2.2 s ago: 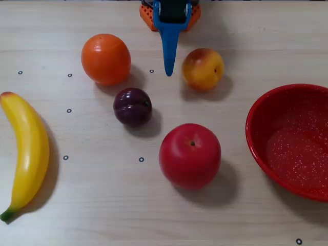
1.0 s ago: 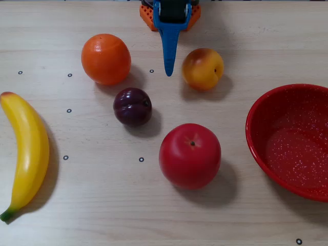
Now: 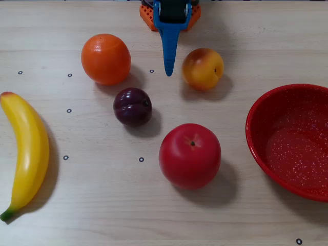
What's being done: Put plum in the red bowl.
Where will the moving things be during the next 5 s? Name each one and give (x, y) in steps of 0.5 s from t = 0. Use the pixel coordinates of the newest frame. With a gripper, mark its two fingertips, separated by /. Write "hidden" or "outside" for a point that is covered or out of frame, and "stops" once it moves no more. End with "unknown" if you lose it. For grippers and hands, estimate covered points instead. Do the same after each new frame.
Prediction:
blue robot gripper: (169, 73)/(169, 75) (169, 74)/(169, 76) (167, 73)/(168, 75) (161, 62)/(162, 64) (146, 58)/(148, 60) (136, 65)/(137, 69) (133, 71)/(137, 88) (130, 75)/(137, 105) (129, 81)/(137, 115) (129, 87)/(139, 122) (128, 92)/(140, 130)

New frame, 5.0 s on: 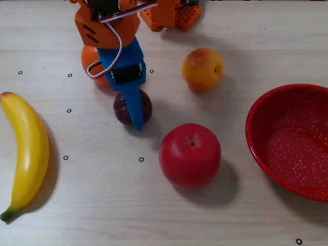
dark purple plum: (133, 107) (133, 107) (133, 107) (133, 108) (133, 108) (133, 109) (134, 111) (133, 107) (129, 86) (132, 63) (202, 47)
blue robot gripper: (128, 92)/(140, 130) (129, 96)/(143, 135) (131, 98)/(147, 138) (133, 99)/(149, 139) (132, 100)/(148, 139) (132, 101)/(147, 138) (131, 101)/(145, 136) (130, 97)/(145, 133) (125, 77)/(142, 114) (125, 58)/(148, 93) (185, 45)/(227, 73)

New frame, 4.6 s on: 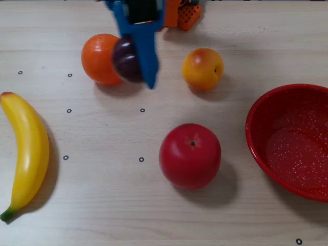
dark purple plum: (135, 58) (219, 44) (278, 48) (306, 89) (314, 121) (313, 134) (318, 139) (313, 137) (308, 135) (303, 132) (302, 130)
blue robot gripper: (127, 55)/(152, 88) (199, 42)/(245, 69) (253, 51)/(309, 70) (282, 92)/(327, 106) (291, 124)/(327, 134) (290, 137)/(327, 145) (292, 136)/(327, 141) (286, 118)/(327, 120) (281, 101)/(327, 98) (276, 84)/(327, 77) (246, 67)/(280, 63)

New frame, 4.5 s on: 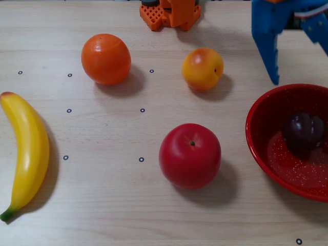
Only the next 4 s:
dark purple plum: (303, 132) (302, 130) (301, 128) stops
yellow-orange peach: (203, 69) (203, 69) (203, 69) (203, 69) (203, 69) (204, 70) (208, 71) (210, 72) (213, 73)
blue robot gripper: (276, 84)/(327, 77) (246, 67)/(280, 63) (216, 51)/(233, 48) (190, 36)/(193, 36) (184, 31)/(187, 31) (181, 48)/(183, 48) (180, 74)/(182, 75) stops

